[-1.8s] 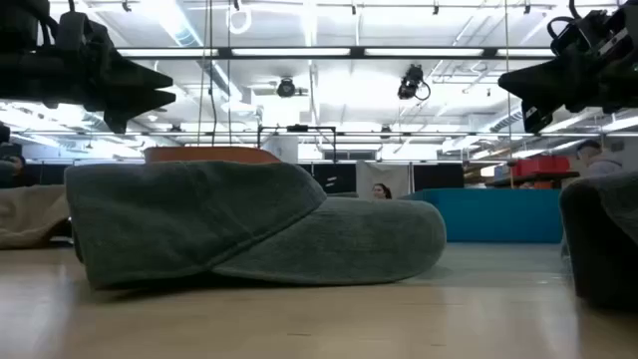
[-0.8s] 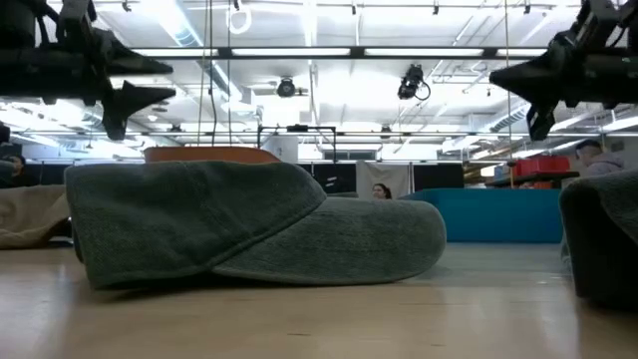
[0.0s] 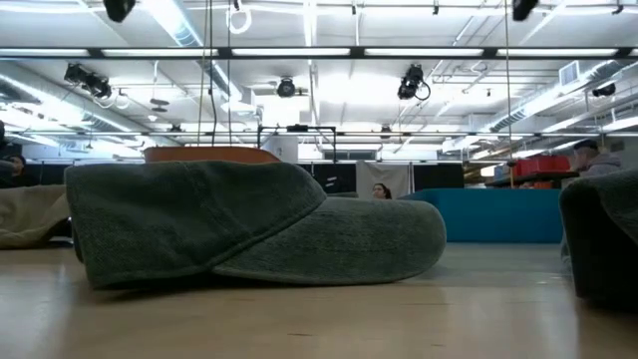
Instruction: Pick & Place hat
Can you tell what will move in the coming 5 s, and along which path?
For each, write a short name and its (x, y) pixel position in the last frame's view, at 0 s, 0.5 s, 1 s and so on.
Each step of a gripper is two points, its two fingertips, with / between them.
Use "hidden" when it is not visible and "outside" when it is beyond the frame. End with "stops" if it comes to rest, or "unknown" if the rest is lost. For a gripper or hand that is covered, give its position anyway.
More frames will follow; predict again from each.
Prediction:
tan baseball cap: (42, 216) (42, 216) (42, 216) (42, 217) (54, 196) (99, 120) (162, 56) (215, 136) (218, 168) (226, 171) (243, 168)
orange plastic bin: (216, 194) (216, 194) (216, 194) (216, 194) (216, 194) (218, 194) (219, 194) (219, 194) (219, 194) (223, 195) (237, 195)
robot's left gripper: outside (93, 57)/(95, 40) (49, 149)/(51, 142) (59, 203)/(60, 202) (68, 189)/(68, 189) (115, 52)/(115, 52) (184, 44)/(184, 44) (225, 115)/(225, 115) (233, 151)/(233, 151) (241, 145)/(241, 145) (256, 143)/(256, 143)

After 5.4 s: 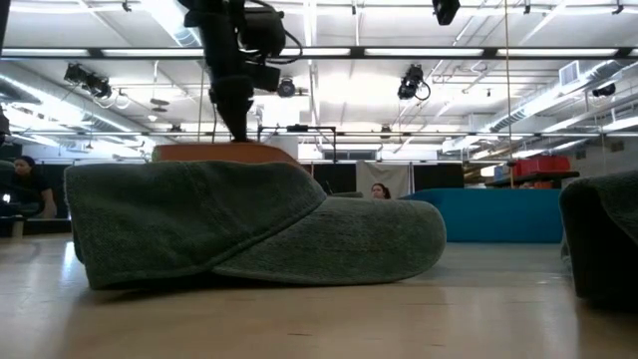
tan baseball cap: hidden hidden hidden hidden hidden hidden hidden hidden hidden (3, 223) (3, 204)
robot's left gripper: (244, 146)/(244, 146) (238, 138)/(239, 136) (217, 54)/(221, 41) (109, 23)/outside outside outside outside outside outside outside outside
robot's right gripper: outside outside outside outside outside outside outside outside outside outside/(394, 9) outside/(395, 3)

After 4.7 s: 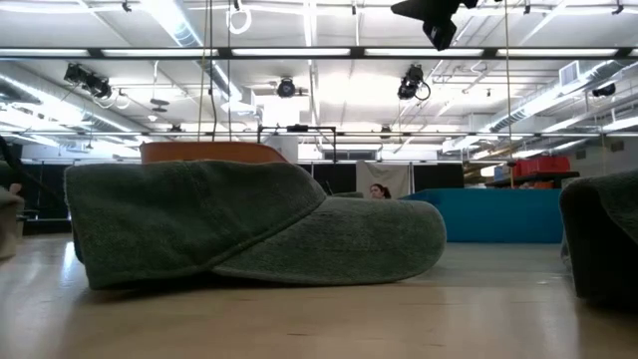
tan baseball cap: (3, 223) (3, 191) (3, 160) (35, 25) (70, 3) (145, 3) (189, 15) (216, 46) (225, 99) (234, 152) (231, 168)
robot's left gripper: outside outside outside outside outside outside outside (219, 25)/(219, 25) (219, 101)/(219, 101) (225, 140)/(225, 140) (218, 162)/(221, 163)

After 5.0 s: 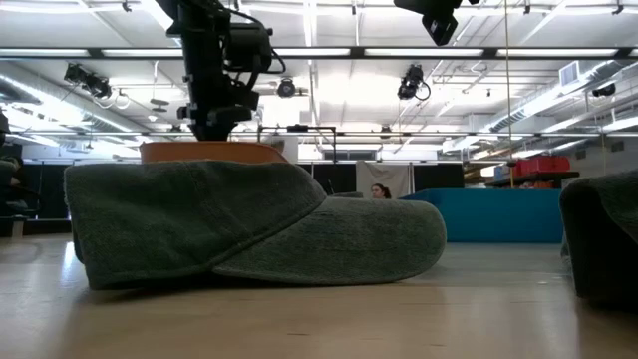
tan baseball cap: hidden hidden hidden hidden hidden hidden hidden hidden hidden (578, 60) (508, 39)
robot's left gripper: (218, 162)/(221, 163) (238, 112)/(247, 110) (215, 49)/(216, 34) outside (210, 8)/outside (204, 32)/(208, 1) (208, 28)/outside (210, 26)/outside (210, 26)/outside (220, 19)/outside (250, 19)/outside
robot's right gripper: outside/(397, 3) outside/(397, 3) outside outside outside outside outside outside outside outside outside

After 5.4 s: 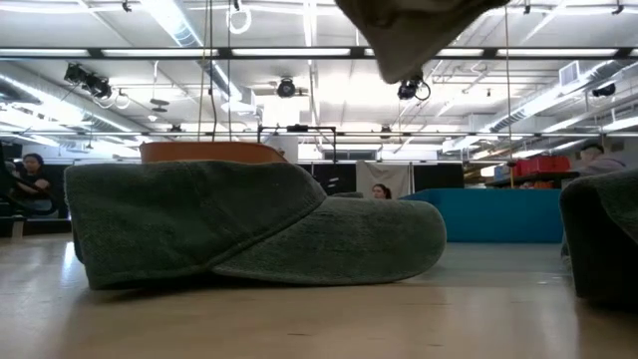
tan baseball cap: (414, 12) (378, 43) (356, 64) (354, 70) (348, 73) (350, 67) (333, 62) (296, 44) (260, 69) (240, 104) (235, 130)
robot's left gripper: outside outside outside (334, 44)/(346, 29) (320, 62)/(326, 55) (323, 59)/(324, 57) (300, 77)/(301, 76) (276, 32)/(276, 32) (239, 58)/(240, 58) (227, 71)/(228, 71) (214, 135)/(216, 135)
robot's right gripper: outside (369, 47)/(369, 47) (365, 56)/(365, 56) (369, 65)/(369, 65) (367, 56)/(367, 56) (368, 55)/(368, 58) (378, 54)/(383, 74) (400, 61)/(405, 80) stops

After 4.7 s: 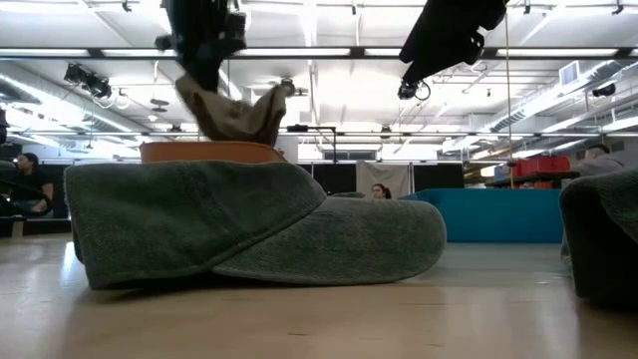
tan baseball cap: (233, 117) (236, 139) (239, 149) (239, 150) (239, 150) (239, 150) (239, 150) (239, 150) (239, 150) (239, 150) hidden
dark green baseball cap: (244, 225) (244, 225) (244, 225) (244, 225) (244, 225) (244, 225) (244, 225) (244, 225) (248, 228) (257, 216) (284, 131)
robot's left gripper: (215, 98)/(215, 98) (213, 144)/(217, 145) (202, 131)/(213, 134) (230, 40)/(240, 30) outside (249, 29)/outside (246, 63)/(245, 34) (257, 100)/(249, 84) (305, 176)/(292, 178) (298, 225)/(292, 230) (335, 84)/(335, 84)
robot's right gripper: (404, 61)/(407, 81) (404, 61)/(407, 81) (399, 57)/(402, 78) (392, 65)/(397, 82) (395, 42)/(399, 74) (387, 39)/(389, 70) (371, 63)/(382, 90) (399, 79)/(408, 110) (425, 90)/(434, 120) (444, 85)/(456, 121) (433, 55)/(451, 103)

